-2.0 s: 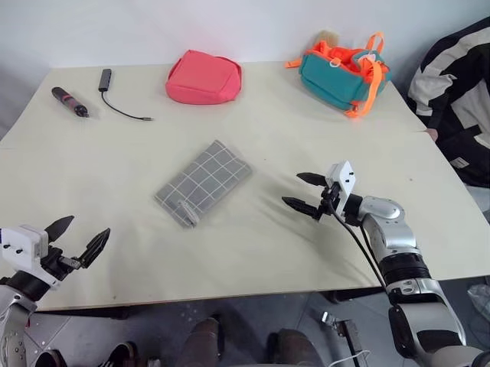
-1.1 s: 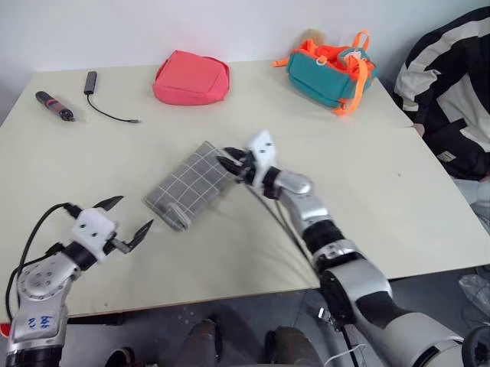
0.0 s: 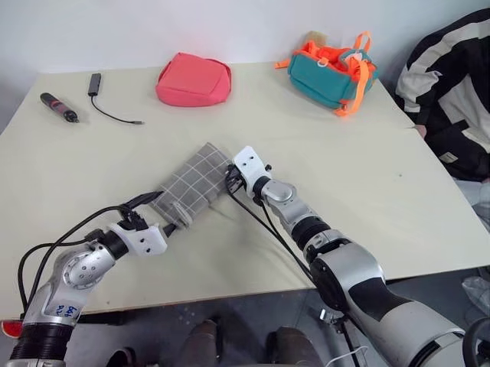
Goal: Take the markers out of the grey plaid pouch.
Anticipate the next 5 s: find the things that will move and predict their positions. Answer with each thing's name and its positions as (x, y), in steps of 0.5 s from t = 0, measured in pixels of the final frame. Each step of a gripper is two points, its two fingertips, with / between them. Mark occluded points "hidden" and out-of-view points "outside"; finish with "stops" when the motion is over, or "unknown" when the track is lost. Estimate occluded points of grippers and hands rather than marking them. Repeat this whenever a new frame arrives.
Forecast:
grey plaid pouch: (195, 185) (195, 185) (193, 183) (196, 182) (202, 183) (203, 183) (201, 181) (201, 184) (204, 189) (209, 189) (229, 188)
left gripper: (164, 192)/(177, 224) (171, 190)/(179, 219) (175, 202)/(174, 206) (179, 201)/(177, 205) (185, 199)/(183, 204) (186, 199)/(184, 203) (182, 199)/(179, 204) (179, 205)/(177, 210) (178, 213)/(178, 219) (182, 210)/(182, 217) (203, 202)/(204, 206)
right gripper: (228, 166)/(226, 175) (228, 167)/(226, 175) (227, 165)/(224, 173) (221, 161)/(213, 171) (215, 182)/(201, 198) (212, 188)/(205, 198) (227, 178)/(223, 182) (254, 170)/(249, 175) (278, 166)/(271, 174) (273, 151)/(267, 161) (258, 153)/(257, 158)

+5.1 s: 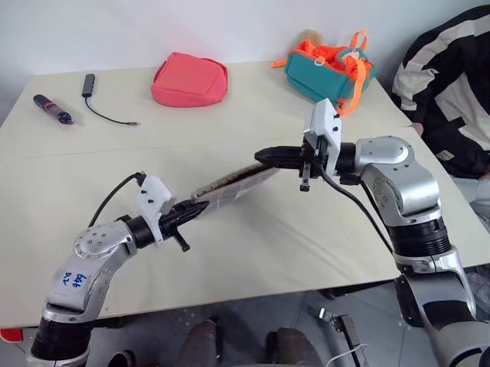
grey plaid pouch: (234, 187) (253, 183) (249, 186) (258, 199) (262, 212) (264, 211) (263, 210) (260, 210) (258, 207) (255, 203) (251, 197)
left gripper: (207, 200)/(209, 203) (222, 201)/(224, 204) (220, 196)/(221, 200) (225, 207)/(227, 210) (233, 219)/(235, 222) (235, 218)/(237, 221) (235, 217)/(237, 220) (234, 216)/(236, 219) (234, 215)/(236, 218) (231, 212)/(232, 215) (223, 206)/(225, 209)
right gripper: (255, 154)/(255, 158) (260, 177)/(260, 180) (261, 167)/(262, 171) (258, 184)/(260, 187) (262, 202)/(264, 206) (259, 202)/(262, 209) (252, 204)/(257, 214) (247, 207)/(251, 216) (243, 207)/(247, 215) (243, 199)/(246, 208) (250, 176)/(251, 190)

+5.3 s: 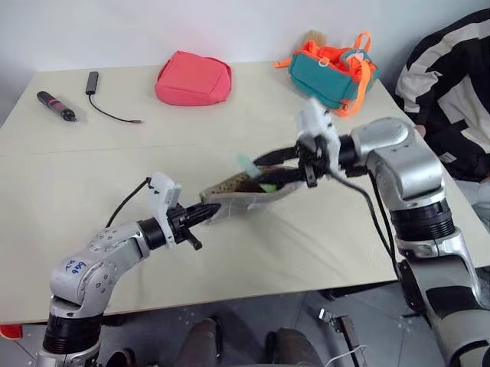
grey plaid pouch: (249, 193) (242, 187) (240, 182) (241, 180) (244, 182) (248, 185) (240, 184) (233, 184) (230, 185) (222, 177) (229, 177)
green highlighter: (256, 174) (279, 166) (308, 182) (319, 189) (320, 189) (320, 189) (318, 189) (313, 188) hidden (312, 188) (311, 188)
left gripper: (219, 203)/(220, 206) (214, 200)/(216, 203) (213, 199)/(214, 202) (214, 199)/(215, 202) (218, 201)/(219, 204) (222, 202)/(224, 205) (220, 200)/(221, 203) (211, 199)/(214, 202) (213, 204)/(215, 207) (210, 203)/(212, 206) (206, 194)/(208, 198)
right gripper: (253, 162)/(253, 179) (275, 154)/(272, 176) (302, 170)/(300, 195) (293, 167)/(292, 191) (261, 172)/(263, 188) (235, 183)/(240, 192) (226, 189)/(231, 197) (218, 190)/(222, 199) (214, 193)/(218, 200) (226, 187)/(230, 194) (236, 181)/(238, 187)

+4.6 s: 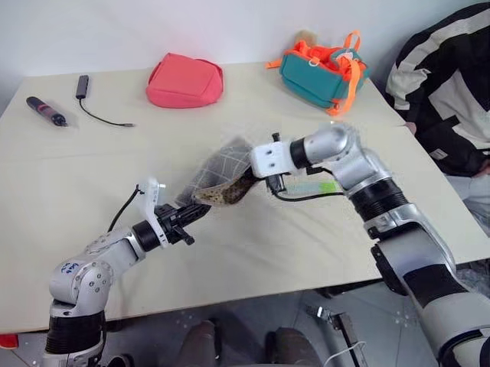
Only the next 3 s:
grey plaid pouch: (220, 175) (231, 177) (226, 173) (186, 153) (195, 173) stops
black marker with red cap: hidden (247, 183) (239, 176) (279, 174) (270, 200) (272, 213) (273, 219)
left gripper: (209, 203)/(211, 206) (205, 192)/(208, 195) (193, 186)/(195, 189) (150, 167)/(153, 170) (173, 198)/(178, 207) (165, 199)/(191, 220) (111, 227)/(143, 242)
right gripper: (230, 186)/(233, 192) (238, 180)/(240, 186) (254, 170)/(254, 181) (289, 171)/(291, 177) (283, 196)/(283, 204) (278, 183)/(272, 214) (324, 182)/(308, 203)

